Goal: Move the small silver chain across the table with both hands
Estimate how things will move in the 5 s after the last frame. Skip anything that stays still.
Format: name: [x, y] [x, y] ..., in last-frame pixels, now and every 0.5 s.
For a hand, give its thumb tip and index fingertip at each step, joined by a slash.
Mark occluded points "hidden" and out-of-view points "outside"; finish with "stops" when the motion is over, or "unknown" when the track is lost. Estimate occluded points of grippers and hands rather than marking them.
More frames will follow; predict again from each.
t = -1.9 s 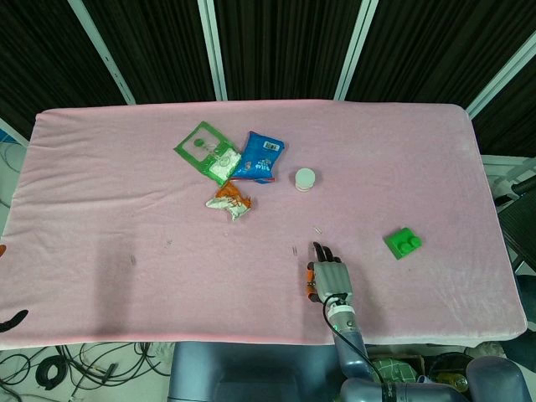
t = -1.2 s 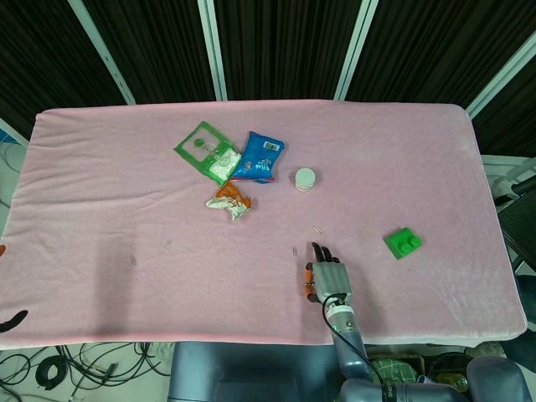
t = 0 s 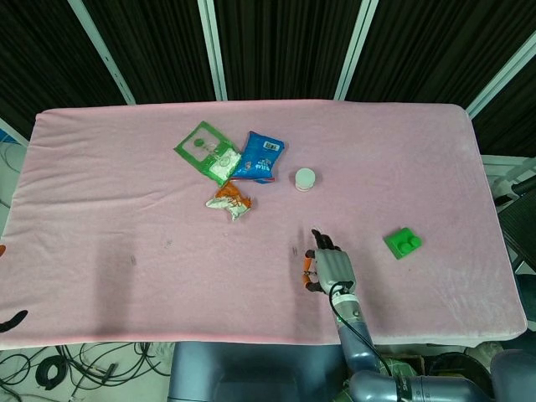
small silver chain: [317, 275] [304, 259] [296, 247] [286, 244] [281, 244] [299, 238] [313, 241] [307, 241] [306, 240] [314, 226] [312, 223]
right robot hand: [304, 275]/[306, 271] [291, 256]/[293, 252] [284, 243]/[286, 239] [274, 240]/[276, 236] [269, 241]/[271, 237] [286, 235]/[289, 230] [301, 237]/[303, 233] [296, 237]/[298, 233] [294, 235]/[296, 231] [302, 223]/[305, 219] [301, 220]/[303, 215]

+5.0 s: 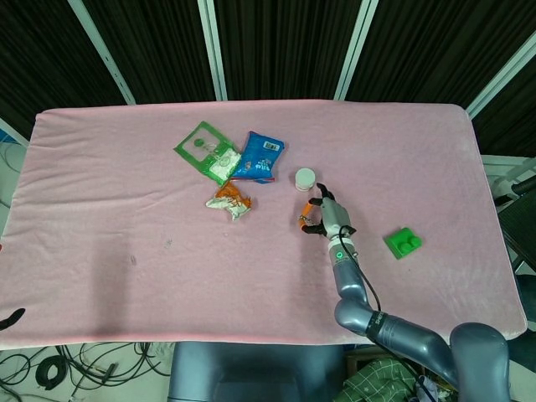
small silver chain: [312, 223] [307, 226] [294, 237] [258, 248] [240, 250] [228, 250] [217, 256] [213, 259] stops
left robot hand: [24, 310]/[1, 245] [23, 310]/[0, 245] [25, 311]/[3, 245] [30, 313]/[9, 247] [32, 313]/[13, 248] [32, 314]/[13, 248] [30, 314]/[11, 248] [28, 315]/[8, 248] [28, 314]/[8, 247] [33, 311]/[13, 245] [50, 306]/[37, 243]
right robot hand: [301, 219]/[303, 215] [295, 222]/[298, 218] [281, 235]/[282, 230] [245, 248]/[246, 244] [226, 252]/[227, 248] [214, 253]/[215, 248] [204, 261]/[204, 255] [202, 265]/[200, 252] [215, 257]/[212, 225] [281, 223]/[281, 186] [378, 218]/[381, 177]

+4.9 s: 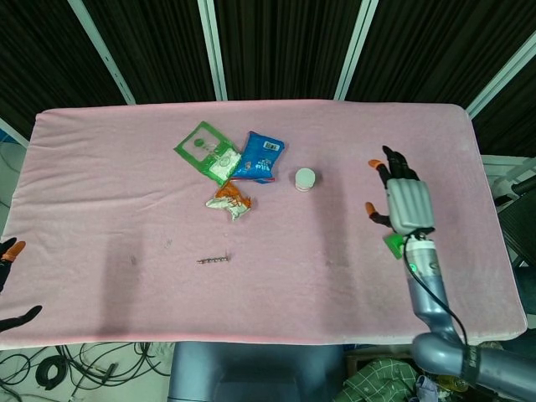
left robot hand: [41, 307]/[24, 243] [76, 302]/[72, 241] [112, 295]/[120, 239] [156, 278]/[166, 237] [190, 266]/[196, 243] [196, 267]/[199, 251] [194, 266]/[197, 254] [196, 265]/[198, 257] [200, 265]/[200, 260] stops
right robot hand: [368, 203]/[369, 162] [408, 259]/[412, 216] [441, 304]/[449, 258] [446, 305]/[458, 256] [450, 304]/[462, 255] [452, 303]/[465, 253] [454, 302]/[470, 252] [457, 301]/[474, 252] [459, 300]/[477, 251] stops

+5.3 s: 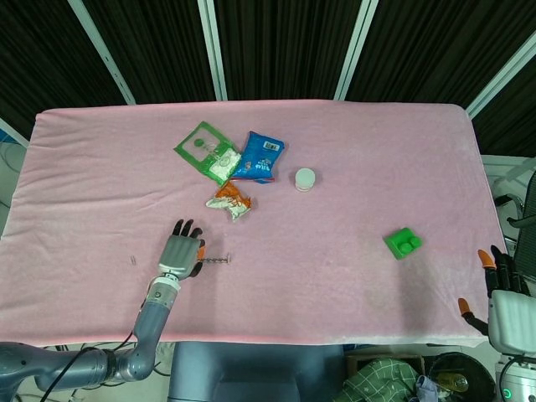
small silver chain: [213, 260] [213, 261] [209, 256] [193, 243] [162, 238] [158, 238] [155, 240] [146, 239] [134, 242] [109, 252] [113, 254]
metal paper clip: [229, 258] [228, 260] [225, 257] [209, 244] [177, 240] [173, 239] [170, 239] [162, 238] [150, 241] [124, 251] [129, 254]
metal paper clip: [229, 260] [229, 262] [225, 258] [209, 246] [178, 241] [175, 240] [173, 240] [165, 238] [153, 240] [127, 250] [130, 255]
metal paper clip: hidden hidden hidden hidden [168, 244] [168, 244] [166, 243] [161, 242] [149, 244] [123, 254] [128, 257]
left robot hand: [201, 263]/[200, 259] [200, 261]/[200, 257] [197, 255]/[197, 252] [179, 241]/[180, 238] [147, 237]/[148, 234] [143, 238]/[143, 235] [140, 240]/[140, 237] [131, 240]/[131, 236] [118, 242]/[118, 239] [92, 252]/[92, 249] [97, 254]/[97, 251]

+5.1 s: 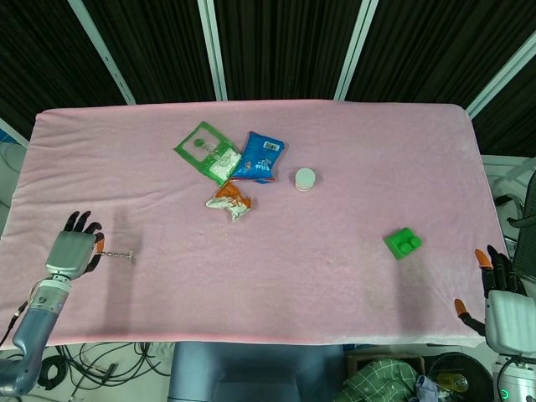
small silver chain: [116, 255] [123, 255] [116, 255] [130, 244] [178, 230] [228, 232] [253, 238] [252, 240] [250, 242] stops
metal paper clip: [131, 255] [139, 256] [132, 255] [146, 244] [193, 230] [243, 234] [268, 240] [266, 240] stops
metal paper clip: [132, 256] [141, 257] [134, 256] [148, 243] [196, 228] [246, 232] [270, 240] stops
metal paper clip: [131, 257] [137, 259] [131, 258] [144, 247] [193, 233] [242, 237] [266, 243] [265, 244] stops
metal paper clip: [133, 260] [135, 261] [129, 260] [142, 249] [190, 235] [240, 238] [264, 244] [262, 245] stops
left robot hand: [100, 255]/[100, 251] [108, 255]/[109, 252] [100, 254]/[101, 250] [114, 244]/[114, 241] [162, 229]/[162, 226] [212, 230]/[213, 227] [239, 236]/[240, 233] [238, 239]/[239, 235] [237, 245]/[242, 233] [227, 246]/[239, 215] [193, 237]/[204, 194]
right robot hand: [456, 300]/[477, 250] [458, 299]/[479, 250] [459, 298]/[482, 248] [460, 297]/[483, 248] [461, 297]/[484, 248] [461, 297]/[484, 248] [461, 297]/[484, 248] [462, 298]/[486, 248] stops

